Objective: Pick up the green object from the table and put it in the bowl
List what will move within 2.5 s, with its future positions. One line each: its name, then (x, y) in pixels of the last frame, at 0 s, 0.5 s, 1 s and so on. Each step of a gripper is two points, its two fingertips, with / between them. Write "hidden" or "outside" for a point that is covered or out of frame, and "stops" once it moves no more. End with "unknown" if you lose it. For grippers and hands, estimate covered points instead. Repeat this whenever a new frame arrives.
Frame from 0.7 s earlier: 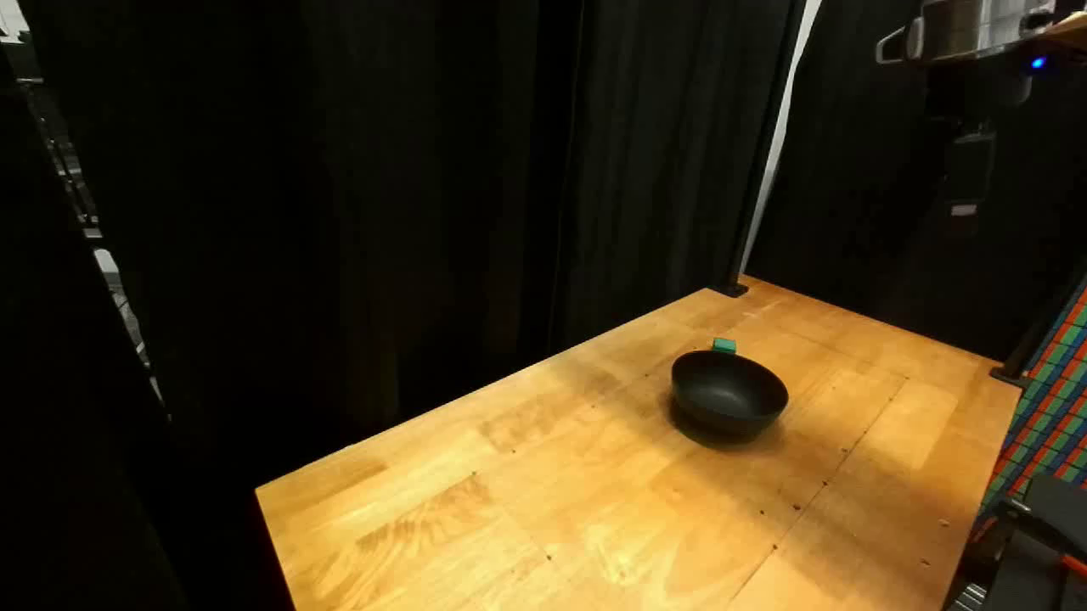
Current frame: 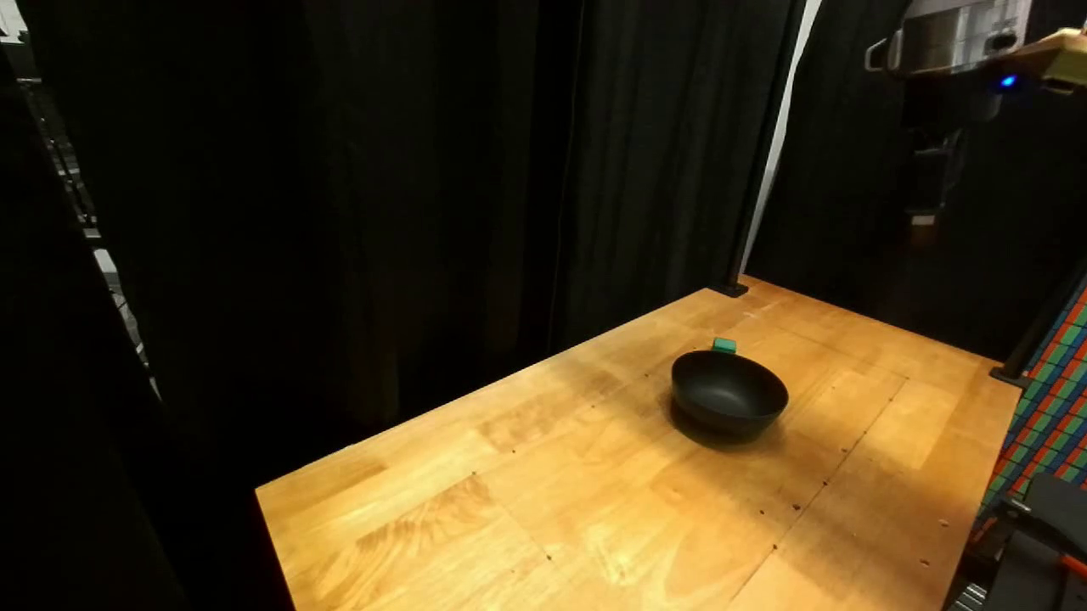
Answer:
gripper: (937, 213)/(923, 242) (810, 288)/(766, 307) (757, 318)/(708, 322) (748, 336)/(700, 333) (742, 348)/(699, 344) (729, 345)/(707, 342)

